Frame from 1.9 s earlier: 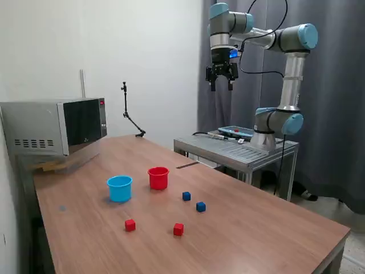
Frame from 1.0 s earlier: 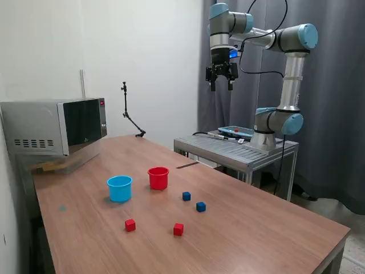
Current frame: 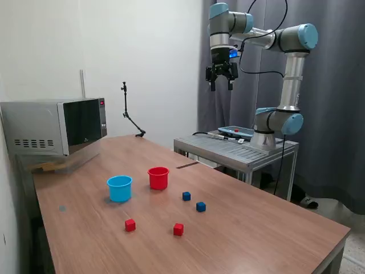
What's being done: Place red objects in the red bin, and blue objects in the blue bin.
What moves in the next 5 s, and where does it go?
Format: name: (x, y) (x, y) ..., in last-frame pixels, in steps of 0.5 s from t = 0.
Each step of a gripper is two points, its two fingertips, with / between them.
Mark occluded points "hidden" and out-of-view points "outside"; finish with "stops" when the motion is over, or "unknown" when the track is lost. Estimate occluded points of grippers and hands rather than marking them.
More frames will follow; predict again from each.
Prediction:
gripper: (214, 91)/(230, 90) (214, 92)/(230, 91) (213, 93)/(229, 92) (213, 93)/(229, 92) (213, 93)/(229, 92) (213, 93)/(229, 92) (213, 93)/(229, 93) (208, 98)/(223, 98) (197, 120)/(210, 122) (198, 156)/(213, 160) (194, 170)/(207, 177)

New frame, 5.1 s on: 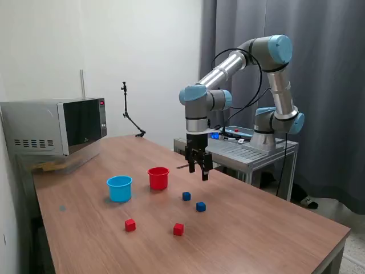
gripper: (193, 173)/(205, 180) (188, 175)/(195, 184) (191, 179)/(200, 188) (193, 186)/(205, 193) (187, 189)/(199, 196) (182, 191)/(193, 198) stops

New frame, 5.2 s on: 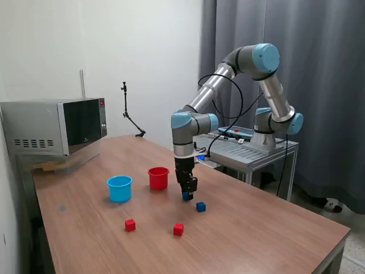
blue cube: (186, 196) (188, 197) (171, 167) (156, 163) (140, 158) (128, 159) (125, 167) (124, 171) (124, 173) stops
gripper: (188, 197)/(188, 197) (188, 197)/(188, 197) (171, 168)/(171, 168) (157, 160)/(157, 160) (142, 158)/(142, 158) (125, 159)/(125, 159) (126, 172)/(126, 172) (125, 174)/(125, 174) (124, 174)/(124, 174) stops

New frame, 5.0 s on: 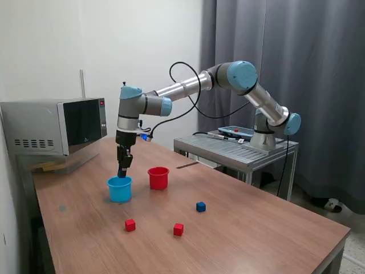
gripper: (122, 174)/(122, 174) (122, 175)/(122, 175) (121, 169)/(126, 177) (133, 169)/(137, 178) (179, 167)/(189, 176) (223, 183)/(241, 192) (221, 195)/(239, 206) (212, 197)/(227, 209) (201, 193)/(212, 205) (196, 193)/(206, 206) (198, 201)/(211, 212)

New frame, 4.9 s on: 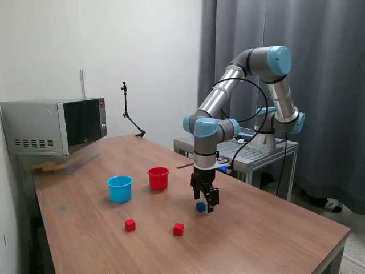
blue cube: (201, 207) (201, 207) (201, 207) (201, 207) (201, 207) (201, 207) (201, 207) (184, 190) (156, 161) (139, 160) (128, 165)
gripper: (198, 199)/(210, 211) (199, 203)/(213, 213) (199, 203)/(213, 214) (198, 203)/(212, 213) (197, 202)/(211, 213) (200, 207)/(205, 211) (202, 210)/(202, 210) (192, 198)/(192, 198) (156, 160)/(156, 160) (138, 166)/(138, 166) (128, 167)/(128, 167)

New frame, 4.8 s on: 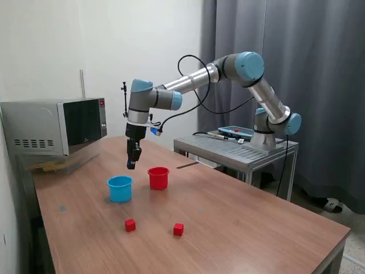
blue cube: (131, 164) (124, 167) (123, 170) (123, 172) (122, 173) (121, 174) hidden hidden hidden hidden hidden
gripper: (131, 167)/(131, 167) (124, 170)/(124, 170) (123, 172)/(123, 172) (124, 176)/(124, 176) (123, 176)/(123, 176) (122, 176)/(122, 176) (120, 178)/(120, 178) (120, 178)/(120, 178) (119, 172)/(126, 180) (136, 166)/(146, 174) (189, 176)/(213, 182)

